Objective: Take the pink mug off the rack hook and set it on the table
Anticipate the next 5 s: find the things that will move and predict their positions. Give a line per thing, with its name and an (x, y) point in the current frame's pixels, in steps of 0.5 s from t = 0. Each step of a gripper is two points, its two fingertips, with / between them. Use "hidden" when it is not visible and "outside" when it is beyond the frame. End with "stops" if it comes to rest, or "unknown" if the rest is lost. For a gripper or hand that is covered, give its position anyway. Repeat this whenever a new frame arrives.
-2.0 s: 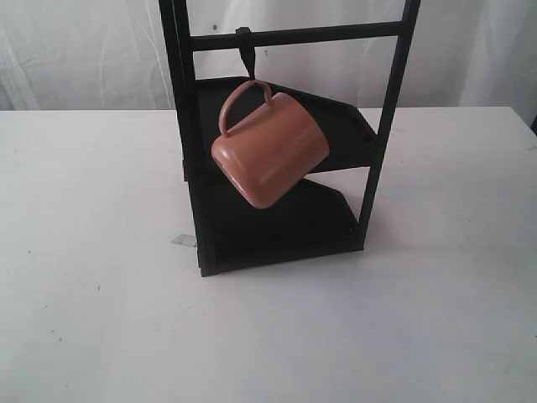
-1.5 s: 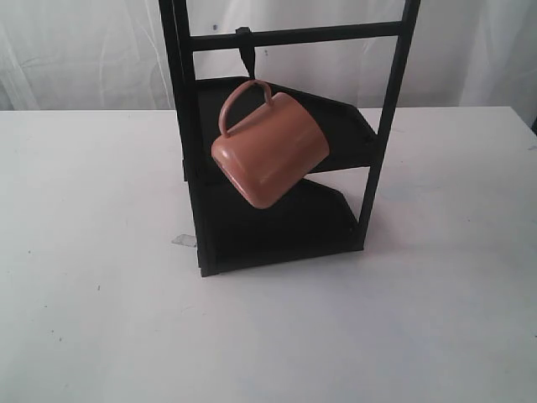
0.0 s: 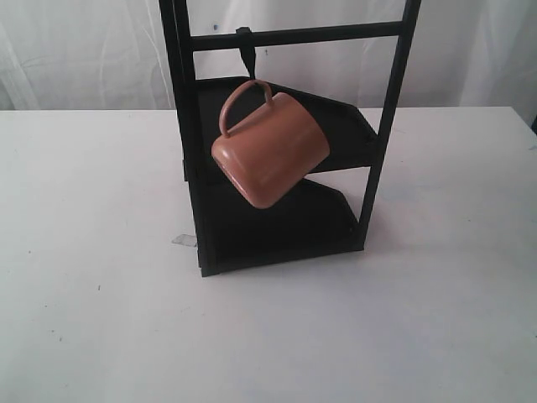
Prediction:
pink mug: (269, 147) (269, 147) (269, 147) (269, 147) (269, 147) (263, 149) (257, 150) (258, 150) (262, 150) (266, 145) (271, 135)
robot's right gripper: outside (443, 264)/(443, 264) (341, 167)/(341, 167) (311, 138)/(338, 96) (297, 147)/(321, 117) (285, 158)/(305, 130) (256, 178)/(274, 144) (263, 172)/(275, 148) (264, 163)/(273, 146) (268, 158)/(271, 153) (265, 159)/(267, 154)

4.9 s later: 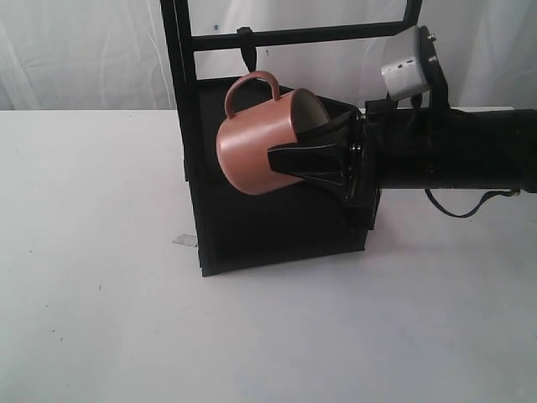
pink mug: (272, 137) (266, 125) (287, 182) (338, 290) (386, 332) (438, 288) (454, 268) (409, 280) (342, 299) (275, 319) (239, 330)
robot's right gripper: (267, 158)/(270, 154) (259, 162)/(261, 157) (271, 179)/(272, 173) (330, 325)/(332, 319) (355, 350)/(358, 347) (315, 297)/(321, 292) (447, 259)/(454, 255) (311, 342)/(318, 336) (215, 317)/(221, 312) (195, 338)/(202, 333) (194, 356)/(200, 351)

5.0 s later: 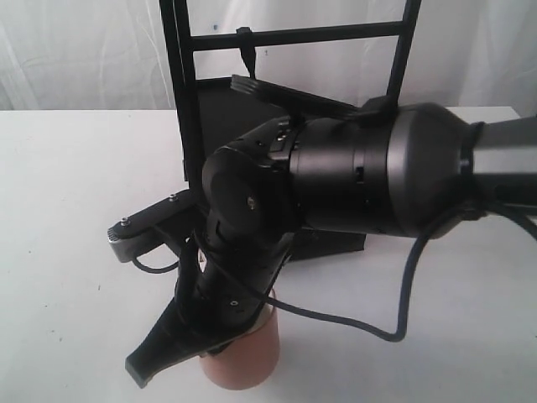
robot's right gripper: (194, 355)/(200, 350) (196, 352)/(202, 346) (196, 353)/(202, 347) (196, 361)/(203, 355) (197, 362)/(217, 344) (316, 278)/(329, 256) (474, 214)/(474, 214) outside (500, 237)/(500, 237) outside outside

